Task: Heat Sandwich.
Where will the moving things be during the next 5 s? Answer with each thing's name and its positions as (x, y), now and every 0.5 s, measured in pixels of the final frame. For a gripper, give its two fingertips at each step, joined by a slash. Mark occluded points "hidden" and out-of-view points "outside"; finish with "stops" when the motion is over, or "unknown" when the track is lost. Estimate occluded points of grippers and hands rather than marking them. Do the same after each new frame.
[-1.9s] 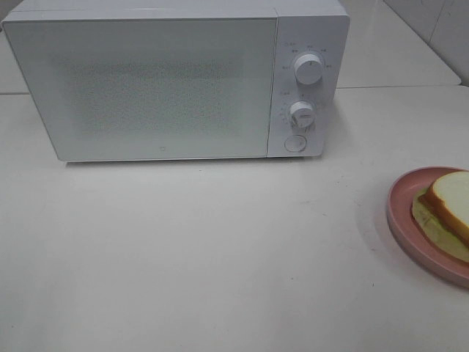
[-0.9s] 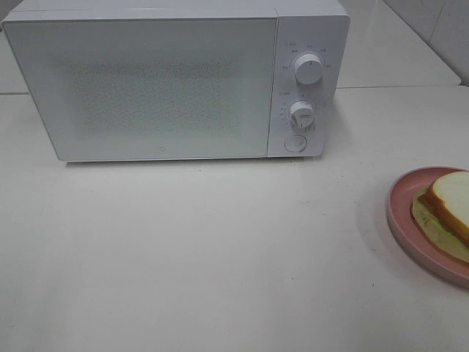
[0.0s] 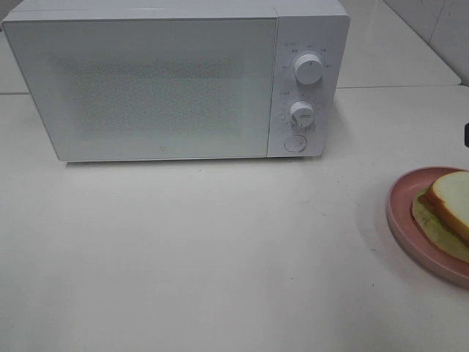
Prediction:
black robot gripper: outside (440, 95)/(446, 95) (397, 109)/(403, 109) (354, 122)/(360, 122) (323, 136)/(329, 136) (301, 151)/(307, 151) (306, 144)/(311, 147) (313, 149)/(315, 156) (318, 169)/(319, 175) (317, 170)/(318, 176) (307, 155)/(308, 161)

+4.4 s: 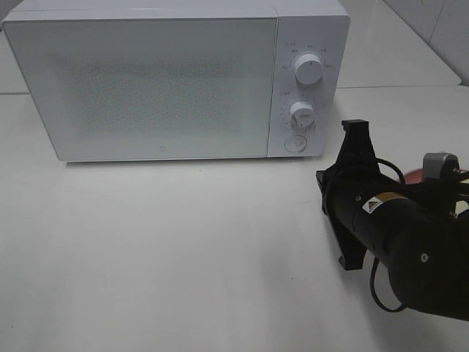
white microwave door: (150, 89) (150, 89) (150, 89) (150, 89) (150, 89) (150, 89) (150, 89) (135, 126) (102, 150) (91, 158) (91, 158)
black robot gripper: (319, 173)/(320, 179) (309, 158)/(310, 164) (301, 146)/(301, 152) (298, 145)/(298, 150) (295, 144)/(296, 149) (293, 142)/(294, 147) (293, 140)/(294, 145) (293, 140)/(294, 145) (293, 140)/(294, 145) (293, 139)/(294, 145) (299, 141)/(299, 146)

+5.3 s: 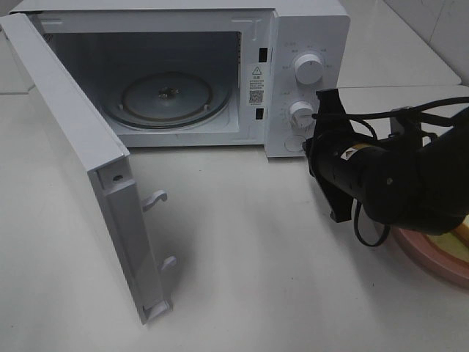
black robot gripper: (306, 144)/(306, 150) (295, 168)/(298, 172) (289, 216)/(295, 209) (341, 243)/(368, 243) (368, 255)/(400, 254) (379, 259)/(412, 253) (373, 255)/(408, 241) (369, 254)/(407, 232) (374, 263)/(417, 239) (391, 257)/(415, 241) (406, 252)/(415, 243)

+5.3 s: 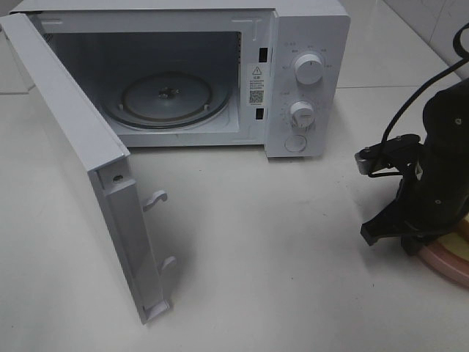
pink plate with sandwich: (467, 224) (467, 219) (468, 214) (468, 207) (466, 197) (458, 194) (441, 197) (403, 190) (375, 190) (353, 194) (317, 204)
black robot gripper: (410, 254)/(419, 245) (416, 253)/(424, 244) (422, 253)/(429, 243) (425, 251)/(432, 242) (428, 250)/(434, 241) (436, 255)/(440, 244) (441, 261)/(443, 249) (431, 252)/(433, 240) (414, 252)/(416, 240) (399, 256)/(400, 243) (374, 263)/(374, 250)

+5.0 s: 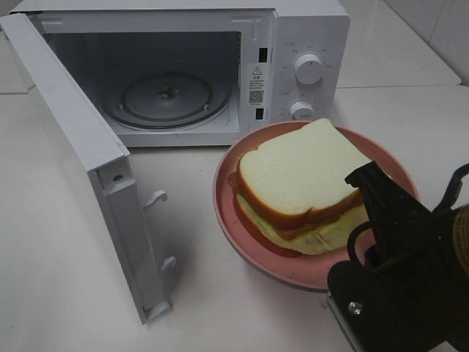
pink plate with sandwich: (317, 204) (320, 197) (324, 193) (303, 189) (275, 184) (245, 172) (213, 154) (189, 146) (173, 135) (159, 133) (161, 120)
black robot gripper: (374, 263)/(374, 250) (384, 248)/(384, 237) (394, 243)/(395, 231) (371, 233)/(372, 221) (340, 222)/(341, 210) (306, 204)/(306, 193) (269, 182)/(269, 172) (242, 169)/(242, 160) (224, 157)/(224, 148) (206, 155)/(206, 145) (201, 144)/(201, 135)

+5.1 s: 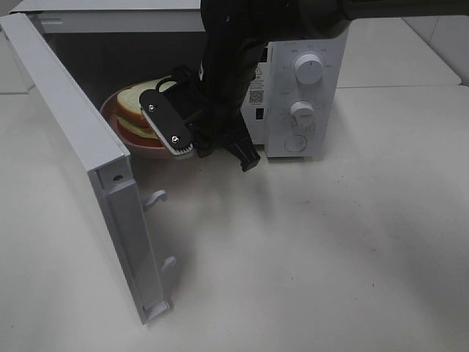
pink plate with sandwich: (161, 117) (166, 100) (165, 91) (171, 93) (175, 94) stops
black robot gripper: (200, 142)/(200, 133) (194, 128)/(194, 119) (184, 120)/(184, 111) (188, 121)/(188, 112) (193, 125)/(192, 111) (196, 137)/(192, 104) (213, 150)/(207, 114) (238, 171)/(233, 132) (266, 194)/(264, 150) (302, 215)/(309, 166) (325, 224)/(344, 170)

